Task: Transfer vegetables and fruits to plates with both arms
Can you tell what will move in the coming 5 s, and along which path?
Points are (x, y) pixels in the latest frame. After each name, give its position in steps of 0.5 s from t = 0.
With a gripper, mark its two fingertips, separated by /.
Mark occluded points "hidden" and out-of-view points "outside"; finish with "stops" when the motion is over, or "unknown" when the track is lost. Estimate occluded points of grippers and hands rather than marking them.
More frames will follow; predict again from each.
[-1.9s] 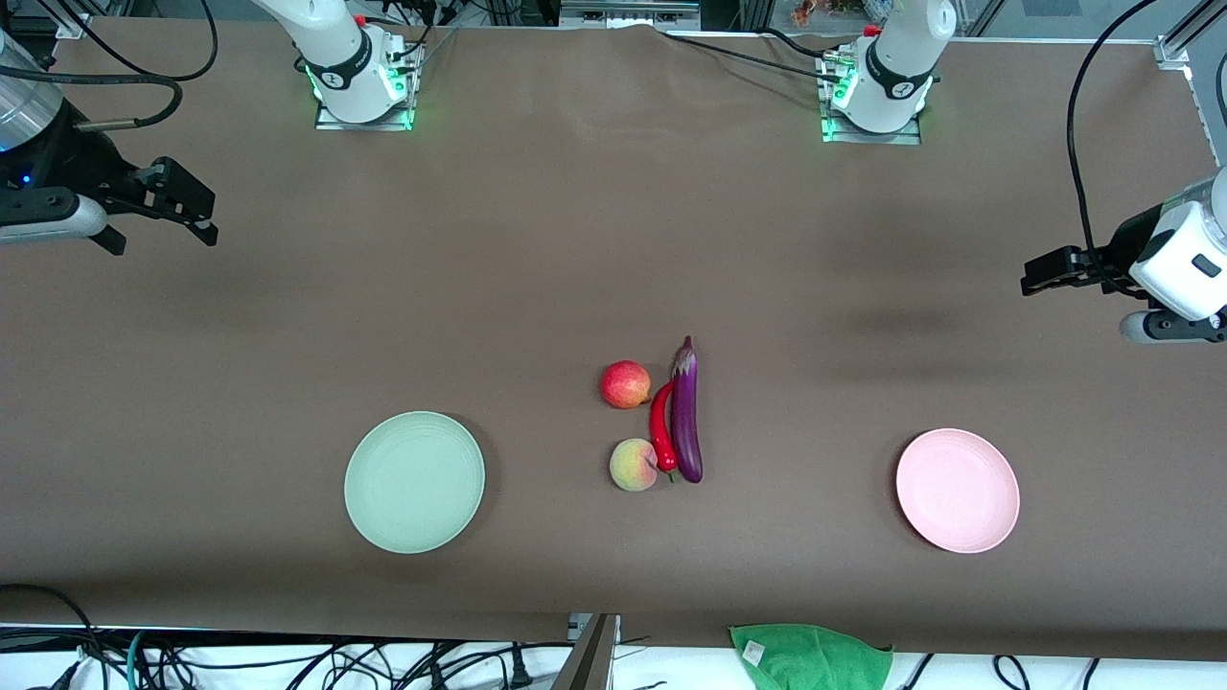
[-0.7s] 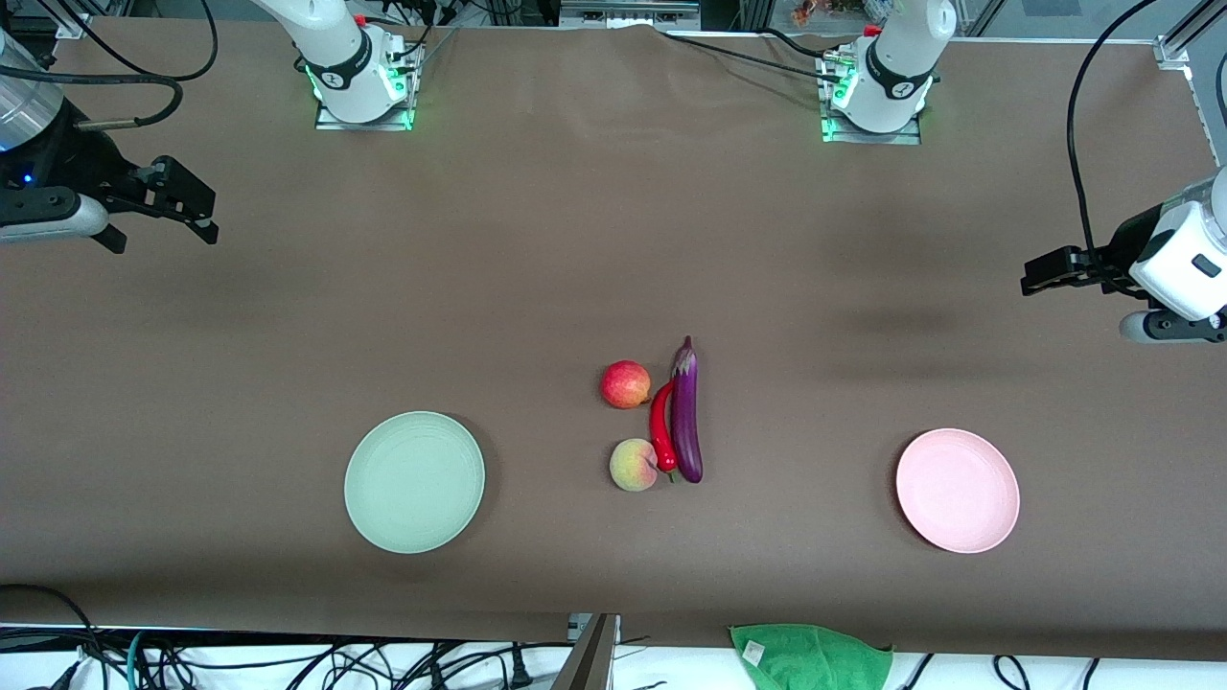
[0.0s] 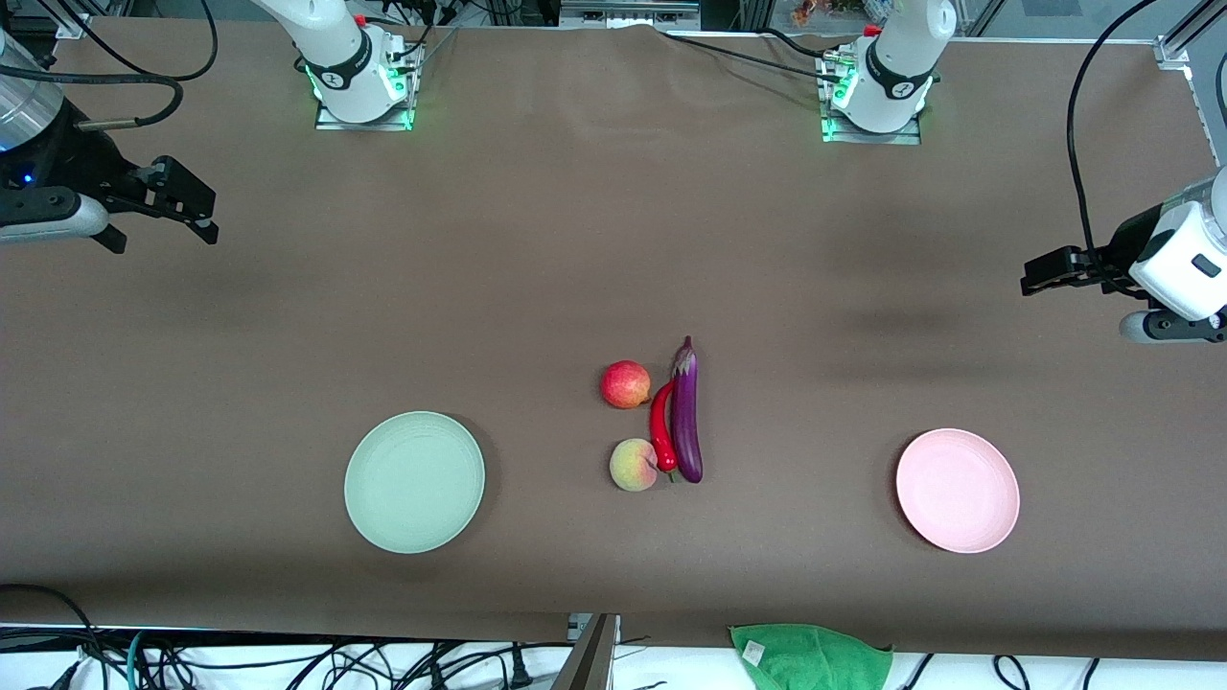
robot's right gripper: (126, 247)/(211, 239) (126, 247)/(211, 239) (126, 247)/(211, 239) (126, 247)/(211, 239) (126, 247)/(211, 239) (126, 247)/(211, 239) (126, 247)/(210, 239) (135, 268)/(218, 260) (134, 268)/(218, 260) (285, 268)/(358, 249) (447, 303)/(510, 293)

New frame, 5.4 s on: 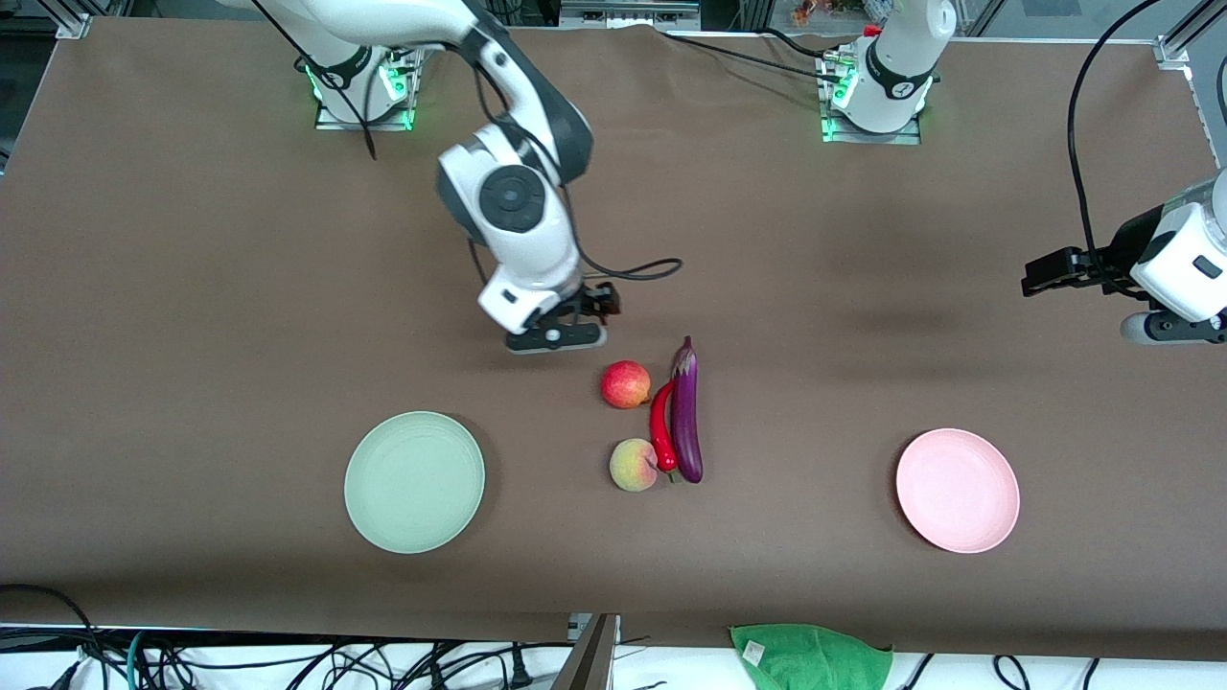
red pomegranate: (625, 385) (625, 385) (625, 385) (625, 385) (625, 385) (623, 388) (581, 399) (502, 423) (420, 452) (420, 461) (442, 469)
robot's left gripper: (1024, 287)/(1096, 284) (1024, 291)/(1095, 287) (1030, 296)/(1098, 291) (979, 334)/(1042, 331) (898, 397)/(954, 393) (809, 429)/(860, 422) (739, 426)/(789, 416) (681, 408)/(729, 396) (661, 401)/(710, 393) (675, 412)/(708, 407) (687, 417)/(708, 414)
robot's right gripper: (543, 326)/(599, 321) (606, 331)/(657, 327) (602, 358)/(654, 355) (598, 388)/(649, 386) (599, 393)/(649, 391) (602, 396)/(647, 394) (561, 406)/(609, 404) (473, 437)/(521, 426) (387, 472)/(433, 451) (394, 479)/(441, 457) (428, 474)/(478, 450)

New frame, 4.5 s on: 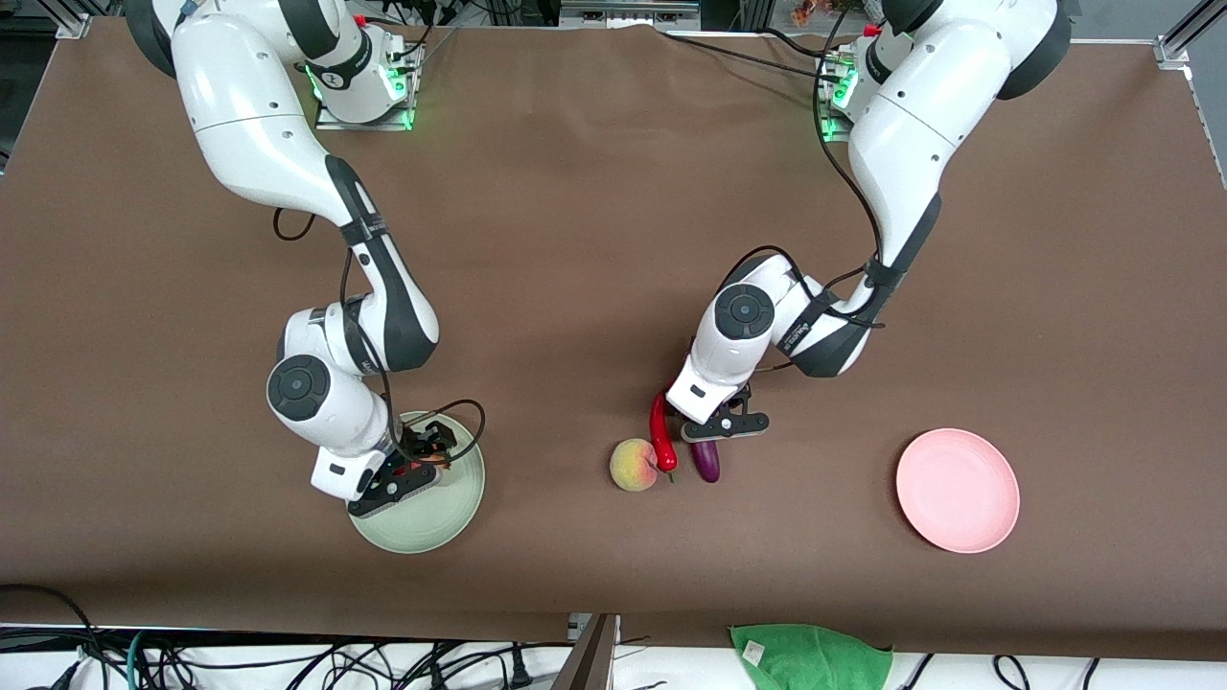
red pomegranate: (420, 462) (444, 469) (445, 474) (444, 479) (443, 485) (445, 483) (447, 481) (448, 479) (448, 477) hidden (445, 475)
yellow-pink peach: (635, 464) (635, 464) (635, 464) (635, 464) (634, 464) (633, 468) (631, 471) (623, 468) (610, 463) (502, 468) (430, 468)
purple eggplant: (698, 412) (707, 421) (818, 431) (922, 438) (960, 433) (952, 446) (944, 459) stops
robot's left gripper: (679, 412)/(706, 409) (689, 419)/(710, 416) (794, 454)/(817, 455) (906, 431)/(929, 435) (947, 430)/(968, 436) (953, 452)/(974, 459) (942, 454)/(983, 466) (898, 455)/(948, 465) (799, 444)/(849, 443) (701, 418)/(750, 411) (638, 409)/(687, 402)
robot's right gripper: (394, 480)/(442, 457) (435, 473)/(485, 448) (525, 448)/(578, 431) (587, 445)/(637, 435) (594, 455)/(643, 446) (596, 467)/(644, 458) (606, 471)/(644, 463) (606, 472)/(642, 465) (588, 461)/(626, 455) (472, 474)/(511, 460) (399, 471)/(435, 449)

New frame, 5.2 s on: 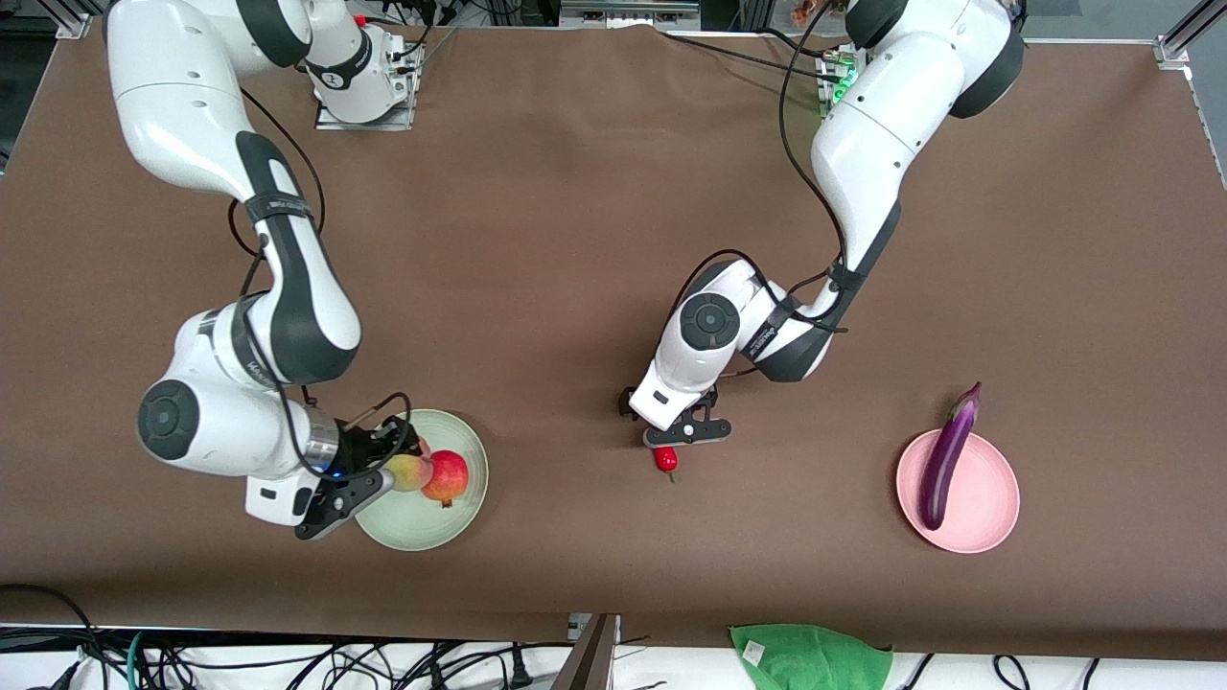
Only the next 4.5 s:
yellow-pink peach: (406, 468) (382, 475) (392, 486) (373, 487) stops
red chili pepper: (661, 427) (669, 427) (701, 450) (814, 483) (915, 493) (956, 492) stops
robot's left gripper: (632, 415)/(682, 409) (652, 423)/(678, 422) (676, 442)/(690, 441) (802, 469)/(818, 472) (911, 478)/(926, 486) (964, 474)/(977, 483) (950, 469)/(970, 481) (949, 451)/(999, 477) (945, 394)/(1006, 406) (1026, 311)/(1102, 313)
robot's right gripper: (379, 476)/(414, 452) (355, 486)/(387, 458) (368, 499)/(400, 472) (358, 491)/(405, 457) (313, 426)/(372, 397) (239, 321)/(309, 301) (226, 274)/(297, 255) (220, 269)/(291, 247) (178, 267)/(250, 251) (185, 265)/(256, 250)

